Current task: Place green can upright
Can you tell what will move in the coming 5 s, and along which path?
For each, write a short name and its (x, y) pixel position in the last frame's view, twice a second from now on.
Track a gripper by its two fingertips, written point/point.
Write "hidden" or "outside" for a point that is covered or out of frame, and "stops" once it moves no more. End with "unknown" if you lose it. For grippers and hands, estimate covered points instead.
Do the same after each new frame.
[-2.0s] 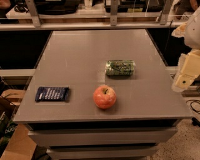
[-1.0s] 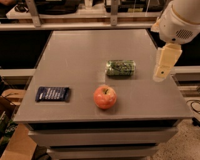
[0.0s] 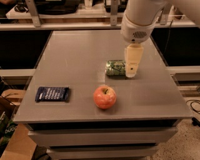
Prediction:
green can: (120, 68) (120, 68) (120, 68) (120, 68) (120, 68) (120, 68) (120, 68) (120, 66) (120, 63) (117, 56) (115, 48)
robot gripper: (130, 76)/(124, 32) (122, 79)/(118, 40) (116, 81)/(114, 44) (112, 82)/(111, 47) (110, 83)/(110, 48) (112, 84)/(112, 50) (113, 83)/(114, 52) (113, 77)/(114, 55) (113, 72)/(115, 57) (109, 64)/(112, 49) (106, 55)/(109, 41)

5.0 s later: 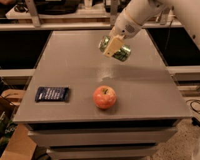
green can: (115, 48) (112, 49) (112, 49) (107, 47) (100, 45) (93, 46) (89, 47) (86, 46) (82, 45) (78, 47) (74, 48)
robot gripper: (106, 55)/(109, 41) (103, 55)/(106, 40) (102, 55)/(106, 41) (97, 52)/(100, 38) (90, 49)/(94, 35) (83, 49)/(88, 35) (80, 49)/(85, 35) (76, 49)/(82, 34) (72, 47)/(78, 33) (68, 48)/(74, 35) (65, 49)/(71, 37)

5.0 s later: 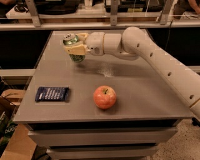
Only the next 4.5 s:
robot gripper: (65, 49)/(71, 37) (65, 50)/(70, 37) (64, 51)/(70, 38) (64, 51)/(70, 38) (64, 51)/(69, 39) (63, 54)/(72, 38) (63, 61)/(78, 34) (66, 59)/(82, 32) (72, 57)/(88, 30) (77, 54)/(93, 28)

